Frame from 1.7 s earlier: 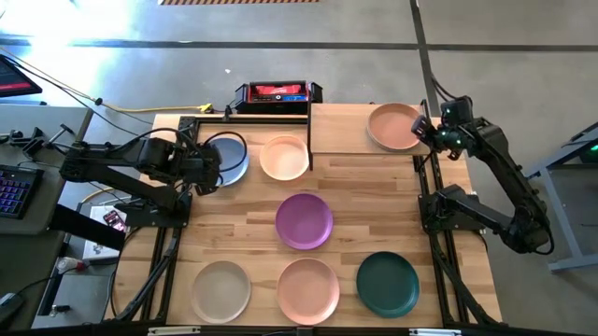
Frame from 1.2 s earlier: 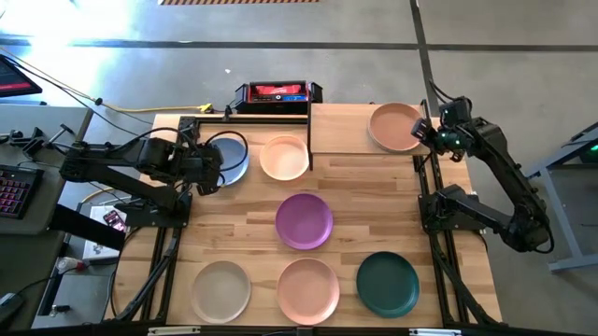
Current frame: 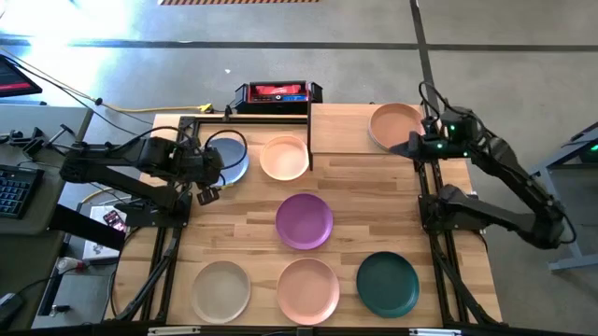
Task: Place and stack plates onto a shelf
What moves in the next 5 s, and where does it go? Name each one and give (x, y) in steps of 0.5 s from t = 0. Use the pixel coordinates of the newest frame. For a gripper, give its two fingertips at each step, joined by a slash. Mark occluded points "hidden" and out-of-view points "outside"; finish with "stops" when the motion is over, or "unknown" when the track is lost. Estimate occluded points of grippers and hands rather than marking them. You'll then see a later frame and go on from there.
robot's left gripper: (215, 167)/(217, 173) (240, 157)/(240, 164) (254, 159)/(253, 164) (259, 161)/(258, 166) (261, 142)/(263, 146) (262, 145)/(265, 148) (262, 141)/(266, 143) (263, 144)/(266, 146) (263, 146)/(267, 148) stops
robot's right gripper: (389, 149)/(391, 150) (372, 154)/(373, 154) stops

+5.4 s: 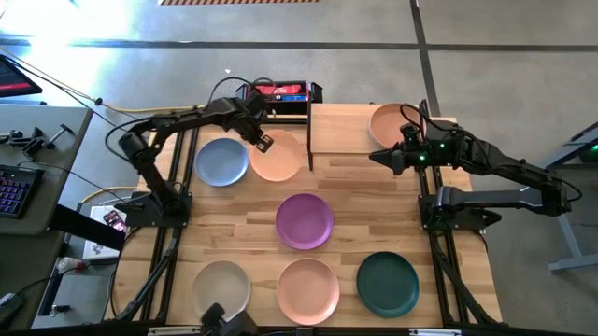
peach bowl: (276, 155) (258, 155) (251, 177) (254, 179) (257, 178) (260, 176) (263, 175) (267, 173) (271, 171) (274, 172) (282, 173)
robot's left gripper: (259, 139)/(259, 139) (242, 135)/(242, 135) (239, 151)/(239, 151) (242, 153)/(242, 153) (245, 147)/(245, 147) (249, 147)/(249, 147) (250, 147)/(251, 148) (255, 145)/(256, 145) (260, 142)/(261, 143) (261, 143)/(261, 143) (262, 143)/(264, 147)
robot's right gripper: (369, 157)/(371, 155) (368, 153)/(370, 151) (343, 154)/(345, 152) (320, 162)/(320, 159) (315, 149)/(315, 145) (301, 144)/(306, 139) (288, 158)/(293, 153) (291, 162)/(297, 158) (295, 162)/(298, 159) (299, 160)/(299, 160) (303, 162)/(303, 162)

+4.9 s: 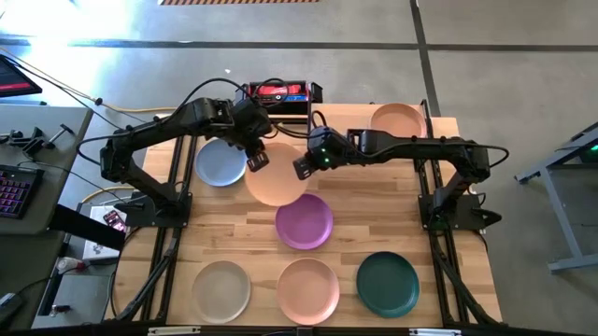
peach bowl: (277, 175) (303, 168) (341, 152) (378, 133) (393, 127) (408, 121) (409, 116) (402, 118) (398, 119) (395, 122) (393, 125)
robot's right gripper: (302, 161)/(302, 161) (321, 160)/(321, 160) (368, 140)/(368, 140) (414, 124)/(414, 124) (432, 128)/(432, 128) (438, 134)/(438, 134) (427, 135)/(427, 135) (419, 136)/(419, 136) (416, 137)/(416, 137) stops

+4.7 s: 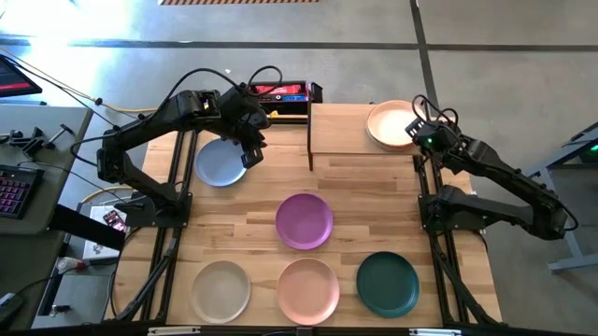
robot's left gripper: (264, 139)/(266, 144) (264, 139)/(266, 144) (264, 139)/(266, 144) (264, 139)/(266, 144) (264, 139)/(266, 144) (265, 139)/(266, 144) (265, 139)/(266, 144) (262, 132)/(264, 137) (259, 127)/(262, 132) (262, 121)/(265, 125) (264, 117)/(267, 121)
robot's right gripper: (415, 134)/(417, 137) (412, 137)/(414, 139) (411, 141)/(413, 144) (410, 141)/(412, 144) (409, 139)/(411, 141) (408, 140)/(410, 142) (405, 139)/(411, 144) (404, 141)/(409, 146) (405, 146)/(412, 150) stops

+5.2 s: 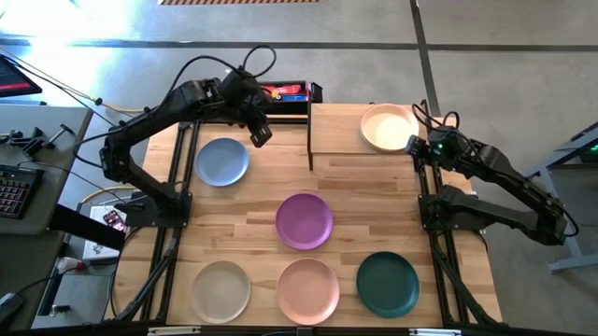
robot's left gripper: (266, 118)/(269, 122) (269, 120)/(272, 125) (269, 120)/(272, 124) (268, 119)/(271, 123) (268, 119)/(271, 123) (268, 119)/(271, 123) (256, 128)/(259, 133) (238, 149)/(241, 154) (220, 187)/(221, 192) (215, 222)/(215, 228) (218, 244)/(218, 250)
robot's right gripper: (409, 147)/(417, 150) (407, 148)/(414, 151) (393, 142)/(399, 144) (372, 143)/(378, 145) (364, 148)/(371, 149) (370, 144)/(377, 145) (362, 147)/(368, 147) (353, 173)/(357, 171) (351, 186)/(356, 184) (336, 214)/(341, 212) (331, 229)/(335, 226)

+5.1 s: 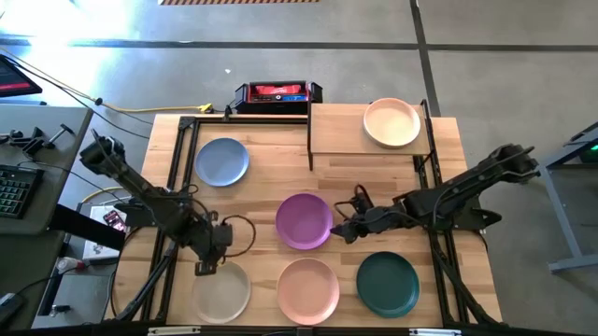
beige plate: (221, 292) (221, 292) (221, 292) (221, 292) (221, 292) (221, 295) (229, 283) (242, 262) (258, 224) (269, 192) (274, 180)
robot's left gripper: (220, 247)/(220, 253) (223, 251)/(223, 257) (226, 257)/(226, 263) (228, 258)/(227, 264) (227, 260)/(227, 266) (227, 265)/(227, 265) (231, 257)/(231, 257) (239, 234)/(239, 234) (252, 196)/(252, 196) (250, 153)/(250, 153) (248, 129)/(248, 129)
robot's right gripper: (330, 230)/(335, 227) (330, 229)/(335, 226) (330, 229)/(335, 226) (330, 229)/(335, 226) (330, 229)/(335, 226) (330, 228)/(335, 225) (330, 232)/(335, 229) (322, 222)/(326, 218) (312, 190)/(313, 184) (312, 152)/(315, 144) (320, 117)/(326, 108)

